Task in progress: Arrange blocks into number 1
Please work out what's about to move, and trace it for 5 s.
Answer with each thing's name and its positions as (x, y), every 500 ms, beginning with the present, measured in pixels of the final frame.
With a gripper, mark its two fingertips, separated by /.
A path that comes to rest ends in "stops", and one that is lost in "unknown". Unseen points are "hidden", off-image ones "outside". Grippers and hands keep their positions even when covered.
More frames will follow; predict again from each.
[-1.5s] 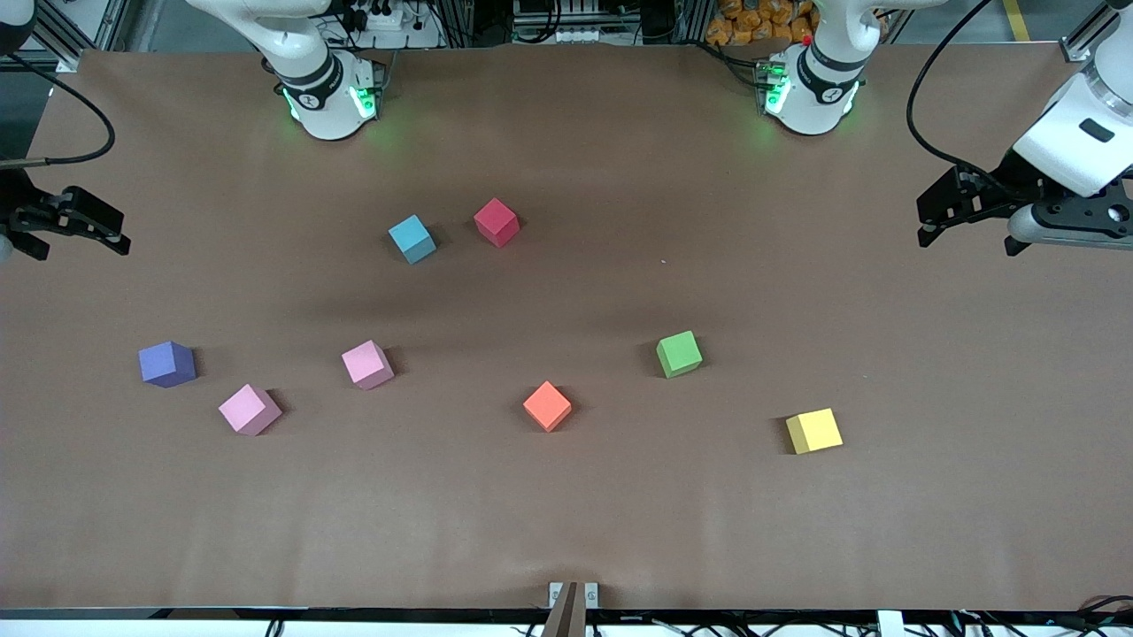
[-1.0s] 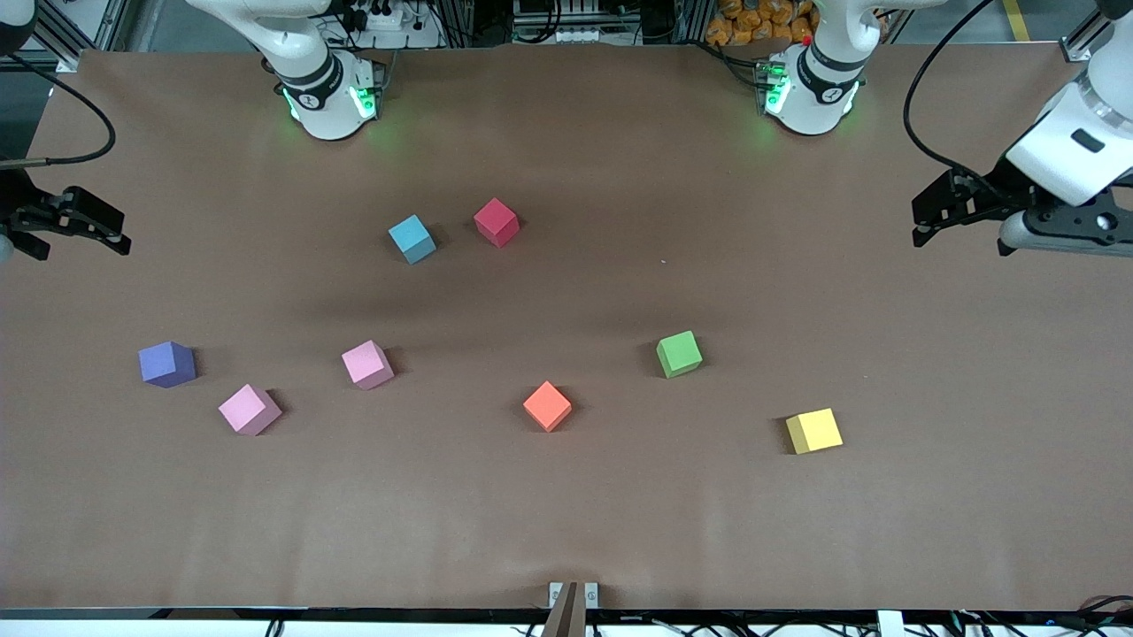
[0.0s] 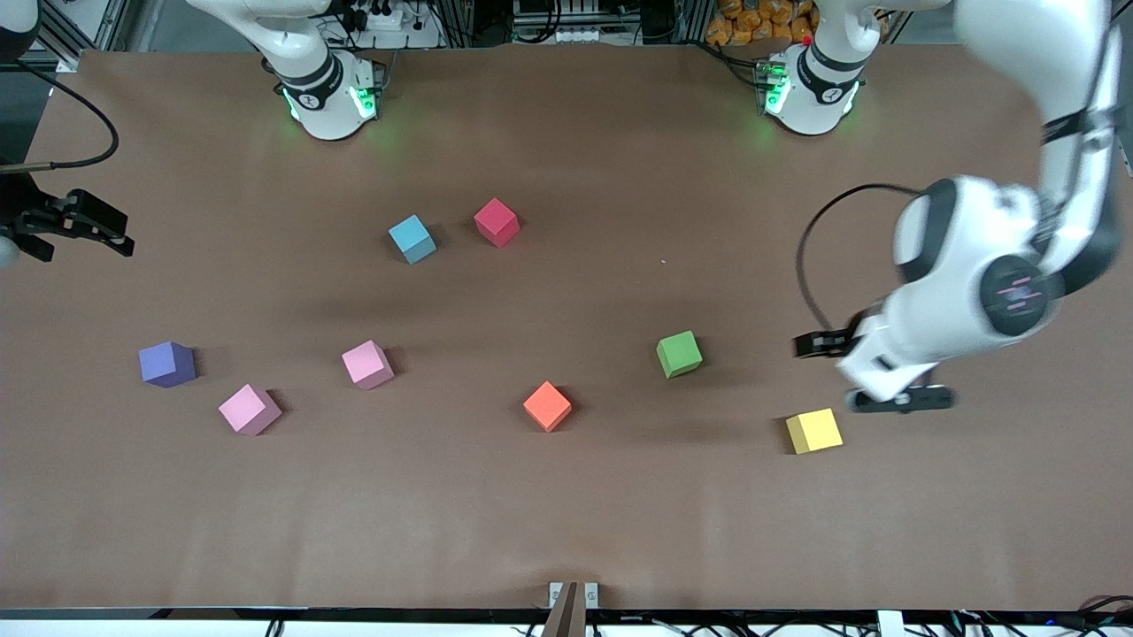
green block: (678, 354) (678, 354) (678, 354) (678, 354) (678, 354) hidden (660, 350) (612, 296) (569, 228) (531, 162) (519, 147)
robot's left gripper: (803, 353)/(860, 349) (704, 366)/(756, 356) (662, 366)/(707, 347) (664, 366)/(707, 347) (658, 365)/(701, 347) (660, 354)/(690, 342) (652, 351)/(679, 340) (589, 290)/(617, 280) (536, 216)/(564, 207) (502, 141)/(530, 138) (509, 143)/(535, 141)

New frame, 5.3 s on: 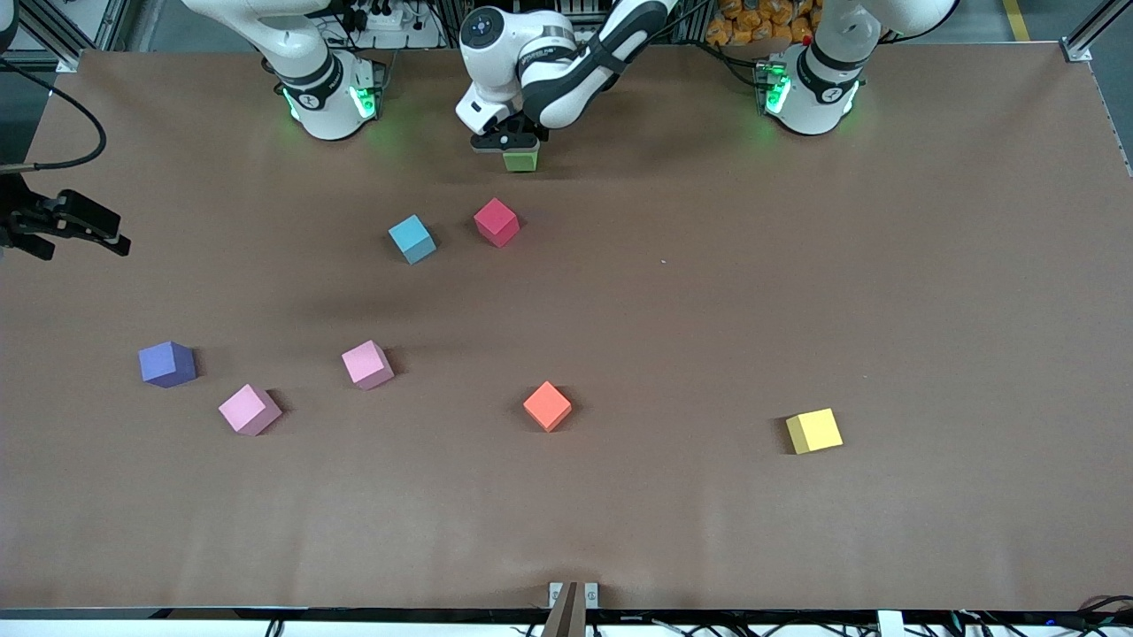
red block: (496, 221) (496, 221) (496, 221) (496, 221) (496, 221) (498, 222) (499, 223) (500, 222) (502, 217) (506, 206) (509, 195)
robot's left gripper: (506, 145)/(532, 144) (505, 140)/(534, 140) (495, 142)/(536, 142) (489, 197)/(533, 183) (493, 215)/(530, 193) (479, 226)/(516, 204) (479, 230)/(514, 207) (481, 228)/(513, 207) (483, 223)/(507, 210) (486, 201)/(512, 198) (494, 188)/(520, 189)
robot's right gripper: (55, 253)/(125, 249) (57, 253)/(127, 249) (57, 253)/(128, 249) (68, 251)/(137, 246) (122, 256)/(189, 246) (144, 265)/(208, 254) (179, 271)/(241, 257) (189, 275)/(251, 260) (210, 278)/(268, 264) (273, 314)/(325, 298) (317, 345)/(365, 325)

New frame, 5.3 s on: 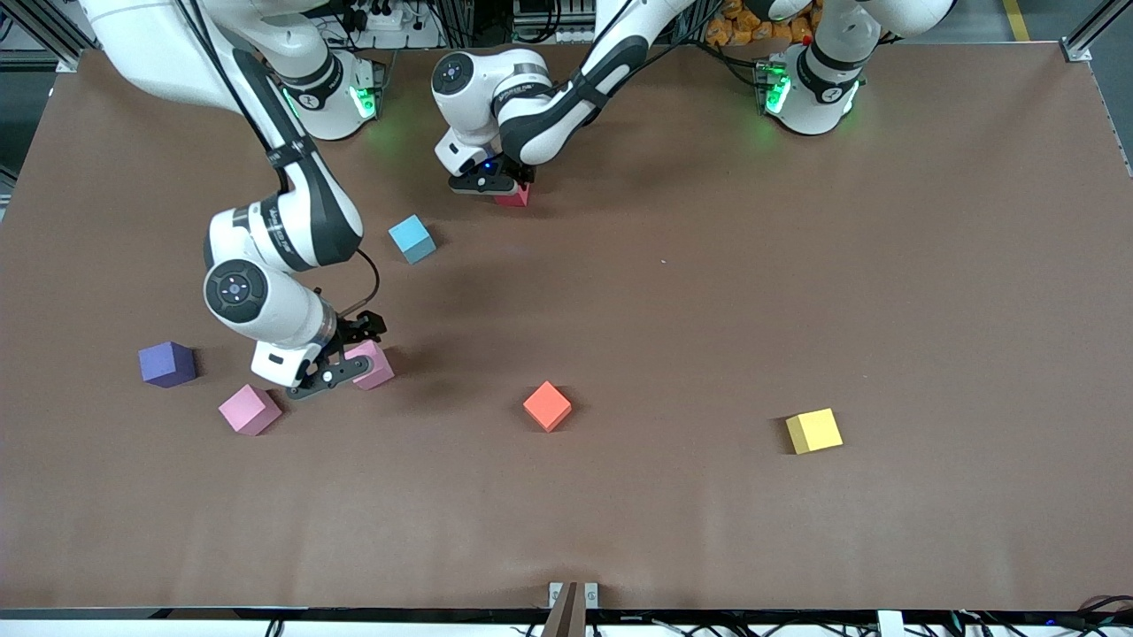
pink block: (368, 364) (368, 364) (368, 364) (368, 363) (387, 341) (424, 305) (468, 263) (505, 227) (506, 218) (509, 211) (509, 206)
yellow block: (814, 430) (814, 430) (814, 430) (814, 430) (814, 430) (814, 430) (814, 430) (814, 430) (814, 430) (809, 431) (781, 426)
robot's left gripper: (496, 184)/(521, 185) (500, 173)/(525, 175) (492, 171)/(531, 172) (485, 196)/(529, 191) (550, 303)/(596, 285) (686, 394)/(734, 375) (761, 418)/(812, 406) (794, 440)/(844, 430) (790, 442)/(837, 432) (787, 437)/(829, 431) (778, 437)/(809, 434)
robot's right gripper: (326, 358)/(374, 338) (332, 372)/(378, 352) (338, 377)/(382, 356) (352, 374)/(381, 361) (349, 347)/(381, 344) (427, 290)/(456, 294) (483, 240)/(509, 246) (492, 220)/(517, 227) (492, 213)/(516, 219) (496, 209)/(521, 213) (496, 206)/(520, 209)

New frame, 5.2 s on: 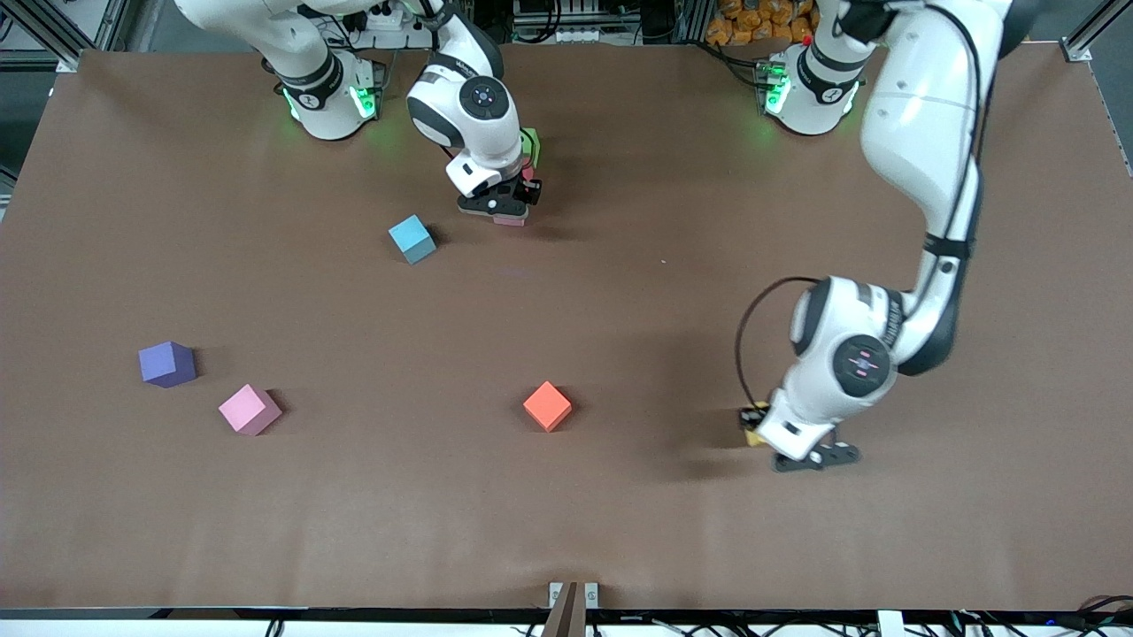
yellow block: (767, 423) (689, 380) (623, 324) (569, 290) (521, 255) (512, 239) (510, 234) hidden hidden (510, 234) (510, 234)
robot's left gripper: (752, 428)/(783, 423) (671, 378)/(700, 372) (613, 337)/(642, 332) (535, 275)/(563, 273) (503, 251)/(530, 250) (496, 237)/(522, 236) (495, 232)/(521, 232) (488, 240)/(528, 237) (508, 297)/(556, 287) (648, 366)/(702, 351) (803, 401)/(858, 379)
robot's right gripper: (496, 205)/(520, 208) (491, 205)/(524, 208) (450, 231)/(495, 237) (378, 274)/(426, 272) (386, 260)/(431, 247) (398, 243)/(440, 228) (401, 243)/(442, 227) (399, 246)/(440, 229) (378, 262)/(417, 242) (380, 266)/(405, 251) (370, 281)/(393, 270)

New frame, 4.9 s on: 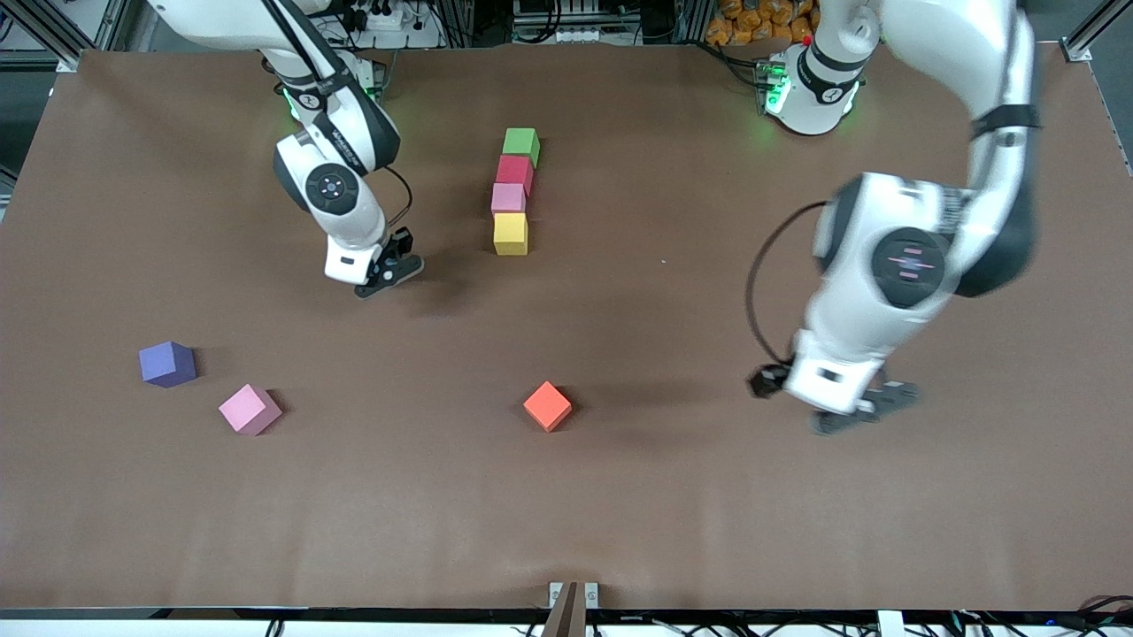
robot's left gripper: (766, 394)/(821, 374) (868, 381)/(924, 359) (913, 307)/(971, 292) (907, 268)/(977, 262) (927, 229)/(1004, 229) (931, 228)/(1009, 228) (943, 228)/(1021, 227) (959, 230)/(1035, 227) (957, 230)/(1033, 227) (950, 231)/(1025, 229) (946, 232)/(1021, 230)
robot's right gripper: (372, 273)/(394, 262) (402, 295)/(428, 287) (476, 285)/(501, 282) (494, 282)/(518, 282) (494, 280)/(517, 282) (493, 274)/(516, 277) (488, 273)/(525, 278) (444, 288)/(493, 298) (302, 275)/(363, 280) (99, 260)/(167, 259) (48, 257)/(121, 258)

